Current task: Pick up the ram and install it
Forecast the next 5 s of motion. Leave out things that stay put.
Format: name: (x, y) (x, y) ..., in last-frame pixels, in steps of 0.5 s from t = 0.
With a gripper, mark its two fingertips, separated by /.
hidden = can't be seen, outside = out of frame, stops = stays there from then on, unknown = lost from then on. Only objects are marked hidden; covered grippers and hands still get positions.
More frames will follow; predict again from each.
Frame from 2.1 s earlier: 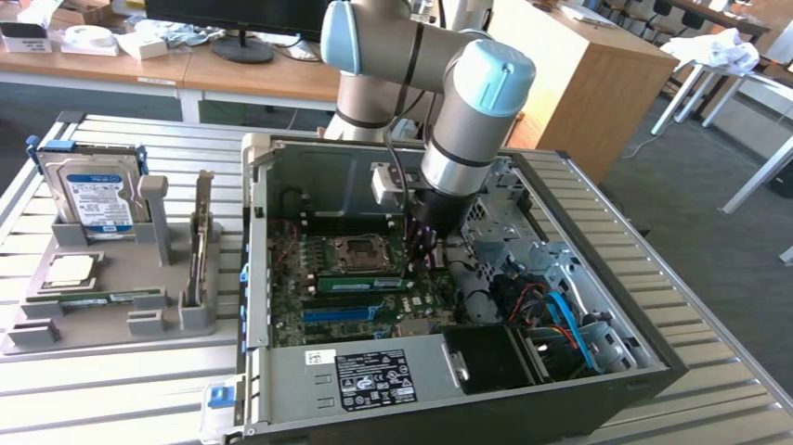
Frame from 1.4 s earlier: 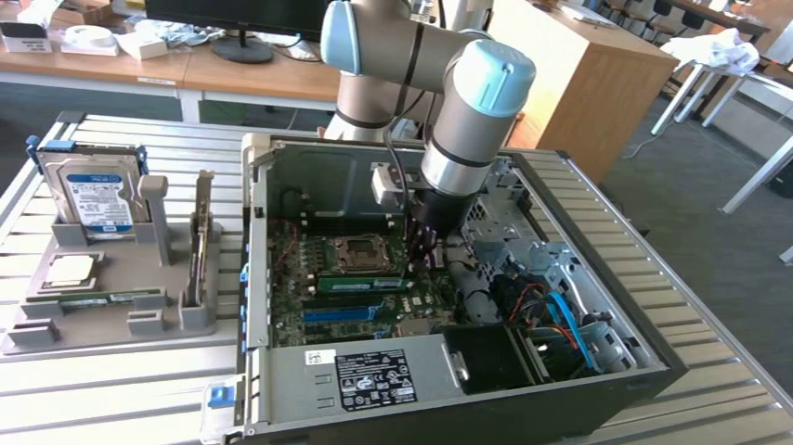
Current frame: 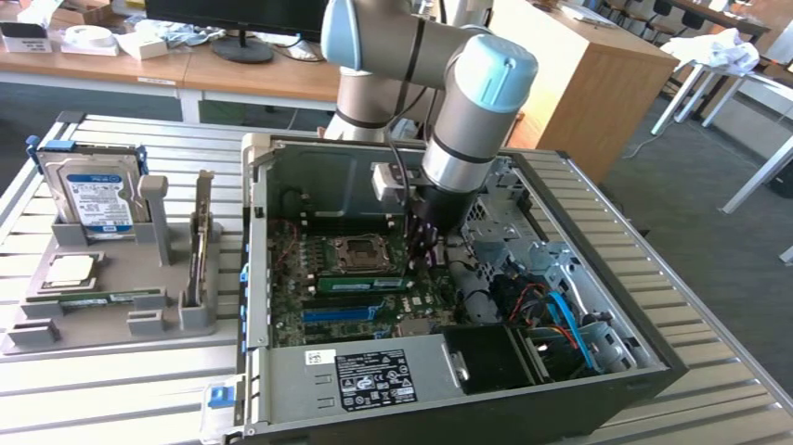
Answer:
gripper: (408, 273)/(408, 273) (409, 270)/(409, 271) (410, 267)/(410, 267) (412, 262)/(412, 262) (413, 259)/(413, 259) (413, 259)/(413, 259) (406, 259)/(406, 259) (400, 259)/(400, 259) (393, 259)/(393, 259) (387, 259)/(387, 259) (382, 259)/(382, 259)

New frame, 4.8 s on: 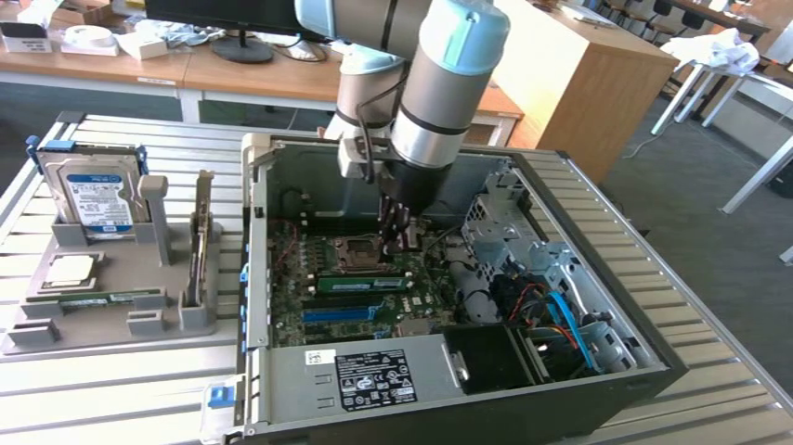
gripper: (384, 259)/(384, 259) (378, 259)/(378, 259) (374, 259)/(374, 259) (370, 259)/(370, 259) (365, 259)/(365, 259) (360, 259)/(360, 259) (354, 259)/(354, 259) stops

